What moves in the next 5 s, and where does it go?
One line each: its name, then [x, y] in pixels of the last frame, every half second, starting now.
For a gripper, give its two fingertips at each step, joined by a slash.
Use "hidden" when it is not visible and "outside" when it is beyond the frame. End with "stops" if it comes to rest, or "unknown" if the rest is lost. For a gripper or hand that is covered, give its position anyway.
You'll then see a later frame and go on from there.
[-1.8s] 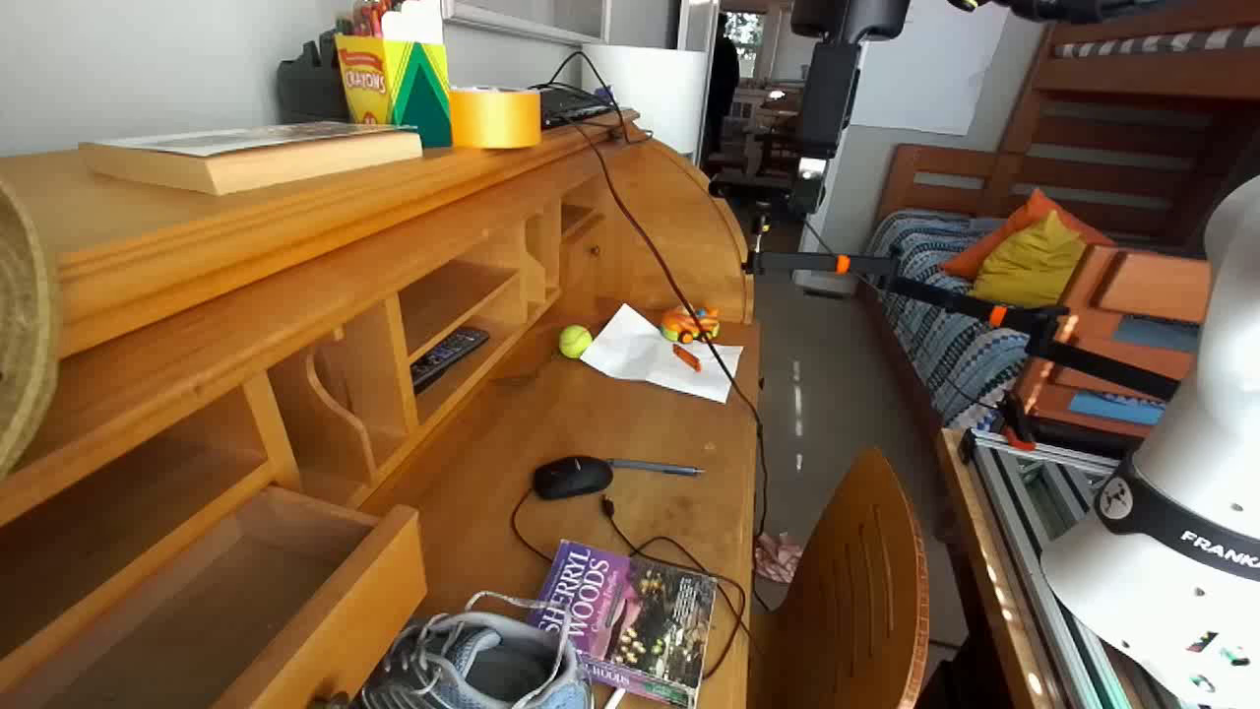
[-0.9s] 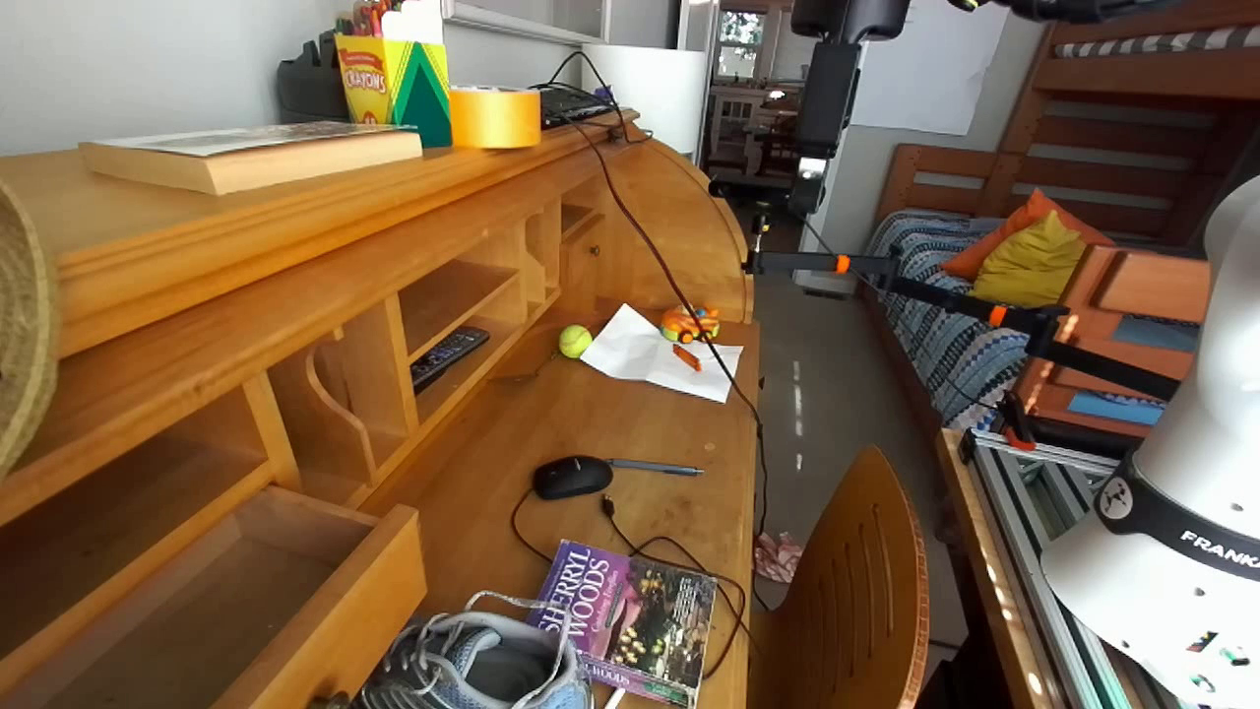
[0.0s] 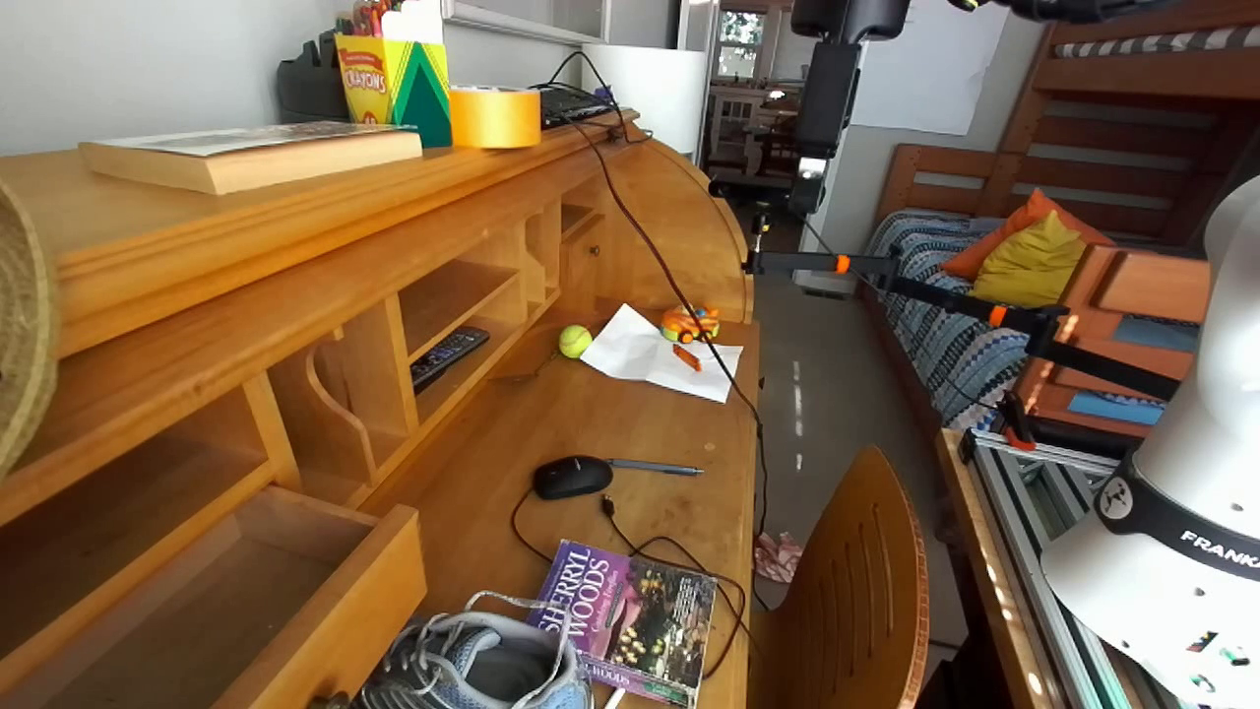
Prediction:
black robot gripper: [799, 215]/[805, 205] [799, 215]/[805, 205] [797, 213]/[803, 203] [781, 141]/[788, 133] outside outside outside outside outside outside outside

